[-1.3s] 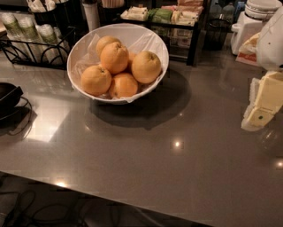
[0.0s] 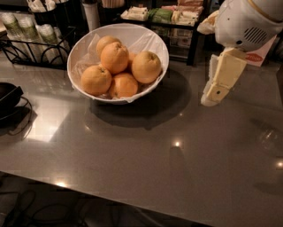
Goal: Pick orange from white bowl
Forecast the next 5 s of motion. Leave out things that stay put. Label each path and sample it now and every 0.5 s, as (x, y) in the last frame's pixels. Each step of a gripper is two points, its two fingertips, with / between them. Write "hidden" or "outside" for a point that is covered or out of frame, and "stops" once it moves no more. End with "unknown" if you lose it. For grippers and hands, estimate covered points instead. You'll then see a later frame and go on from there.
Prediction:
robot gripper: (206, 103)/(199, 29) (188, 97)/(185, 26) (170, 92)/(171, 22) (154, 87)/(157, 20) (147, 84)/(152, 19) (142, 82)/(149, 20) (137, 80)/(145, 22) (131, 72)/(138, 31) (126, 68)/(134, 32) (124, 67)/(132, 30) (125, 70)/(133, 27)

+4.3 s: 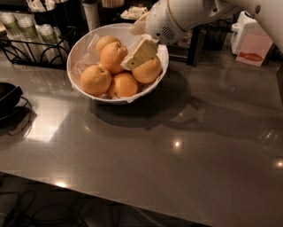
robot gripper: (124, 67)/(132, 31) (125, 69)/(132, 28) (123, 69)/(130, 29) (120, 69)/(126, 33) (117, 69)/(122, 36) (114, 70)/(117, 39) (112, 71)/(115, 41) (111, 70)/(115, 42) stops

